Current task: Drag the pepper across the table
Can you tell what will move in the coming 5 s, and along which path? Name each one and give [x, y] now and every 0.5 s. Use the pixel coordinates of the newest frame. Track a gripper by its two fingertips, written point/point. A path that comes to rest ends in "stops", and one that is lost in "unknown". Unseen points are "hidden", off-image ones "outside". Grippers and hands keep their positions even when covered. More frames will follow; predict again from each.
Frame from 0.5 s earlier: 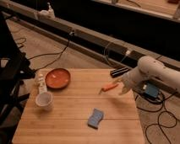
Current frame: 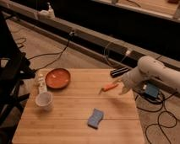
orange pepper: [109, 87] [109, 87] [109, 87] [109, 87] [109, 87] [109, 87] [109, 87] [109, 87] [108, 86] [104, 88] [98, 91]
robot's right gripper: [120, 95]/[113, 83] [120, 95]/[113, 83] [120, 95]/[113, 83] [120, 95]/[113, 83] [118, 94]/[111, 83] [116, 91]/[109, 81] [111, 92]/[105, 82] [109, 91]/[104, 83] [106, 87]/[106, 86] [102, 90]/[102, 89] [96, 93]/[95, 92]

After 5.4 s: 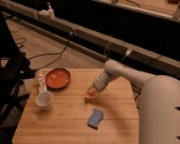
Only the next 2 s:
orange pepper: [91, 95] [85, 99] [78, 105] [77, 106] [76, 108]
robot's right gripper: [90, 96]/[89, 95] [84, 102]/[83, 101] [78, 108]/[77, 108] [77, 110]/[76, 109] [76, 112]/[75, 111]

